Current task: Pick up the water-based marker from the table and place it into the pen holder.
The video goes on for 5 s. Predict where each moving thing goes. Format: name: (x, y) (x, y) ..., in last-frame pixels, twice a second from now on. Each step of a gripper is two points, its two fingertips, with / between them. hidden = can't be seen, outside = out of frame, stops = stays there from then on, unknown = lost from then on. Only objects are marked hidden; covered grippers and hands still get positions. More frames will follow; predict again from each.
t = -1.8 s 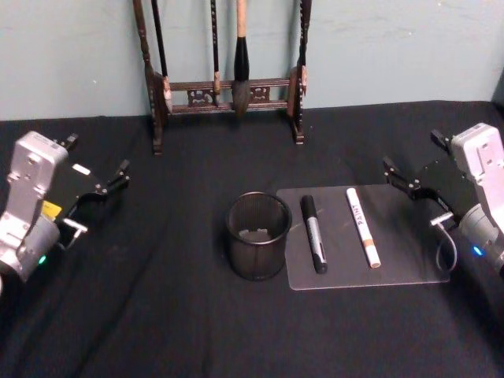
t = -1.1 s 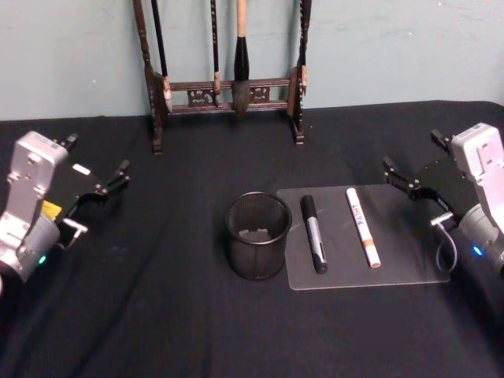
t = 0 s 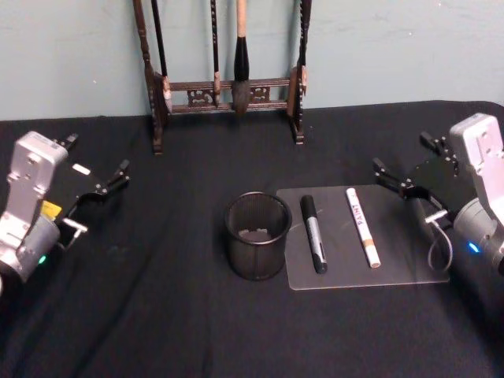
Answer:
white paint marker: (363, 228) (363, 228) (363, 228) (363, 228) (363, 228) (363, 228) (363, 228) (363, 228) (365, 226) (345, 197) (319, 161)
robot's right gripper: (378, 167)/(422, 142) (359, 189)/(402, 173) (348, 206)/(390, 190) (343, 220)/(384, 203) (342, 225)/(383, 208) (342, 228)/(382, 211) (342, 230)/(382, 213) (346, 228)/(377, 214) (355, 224)/(369, 218) (358, 220)/(365, 217) (341, 156)/(349, 151)

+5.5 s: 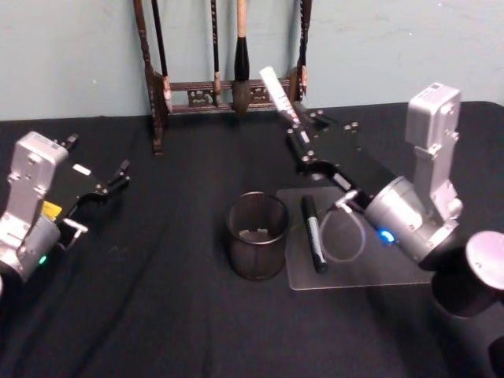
white paint marker: (293, 124) (276, 144) (259, 164) (243, 183) (243, 185) (243, 187) (254, 207) (263, 222) stops
robot's right gripper: (284, 119)/(292, 113) (246, 153)/(254, 147) (237, 171)/(244, 165) (236, 178)/(243, 172) (235, 181)/(242, 176) (235, 182)/(243, 176) (234, 182)/(243, 174) (223, 188)/(251, 167) (227, 172)/(269, 143) (293, 138)/(339, 114) (320, 195)/(362, 171)

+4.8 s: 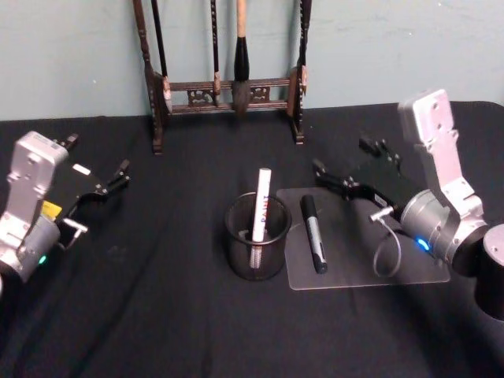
black marker: (314, 234) (314, 234) (314, 234) (314, 234) (314, 234) (314, 234) (314, 234) (315, 234) (317, 233) (318, 213) (320, 172)
robot's right gripper: (319, 171)/(363, 148) (312, 213)/(352, 189) (300, 222)/(339, 198) (296, 227)/(335, 203) (295, 231)/(333, 209) (295, 236)/(333, 213) (295, 236)/(333, 214) (301, 231)/(325, 217) (310, 226)/(318, 222) (310, 213)/(318, 208) (319, 157)/(328, 153)

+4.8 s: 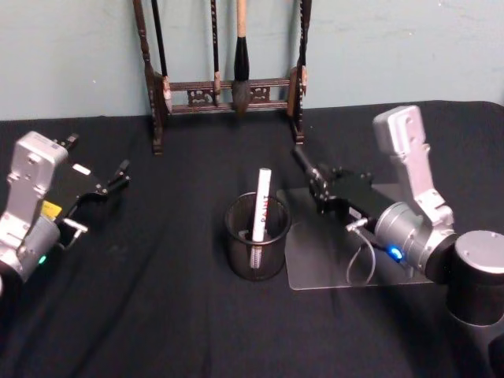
black marker: (320, 185) (321, 152) (300, 157) (273, 170) (251, 182) (247, 186) (244, 190) (243, 207) (242, 228) stops
robot's right gripper: (312, 177)/(321, 173) (319, 136)/(329, 132) (274, 158)/(283, 152) (250, 167)/(259, 161) (240, 174)/(248, 168) (234, 180)/(243, 173) (233, 182)/(241, 176) (228, 184)/(244, 173) (218, 191)/(253, 166) (232, 143)/(276, 116) (307, 118)/(355, 99)

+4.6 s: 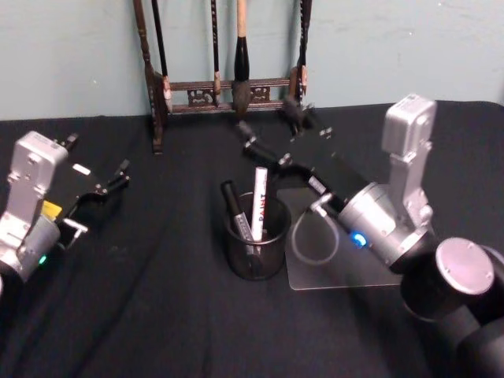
robot's right gripper: (245, 129)/(290, 103) (322, 128)/(370, 109) (349, 169)/(396, 151) stops

